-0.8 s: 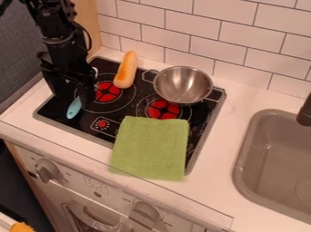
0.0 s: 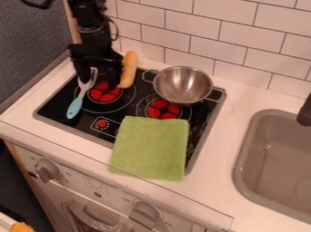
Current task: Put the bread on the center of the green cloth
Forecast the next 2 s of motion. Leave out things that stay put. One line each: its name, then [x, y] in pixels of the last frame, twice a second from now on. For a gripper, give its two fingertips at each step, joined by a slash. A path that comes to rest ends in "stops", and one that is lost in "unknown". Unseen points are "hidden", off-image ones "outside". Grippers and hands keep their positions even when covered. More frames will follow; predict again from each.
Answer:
bread loaf: [126, 70] [132, 66] [133, 65] [131, 68] [127, 69]
black robot gripper: [85, 82]/[114, 87] [109, 82]/[138, 88] [115, 78]/[144, 82] [116, 78]/[143, 81] [113, 76]/[139, 81]

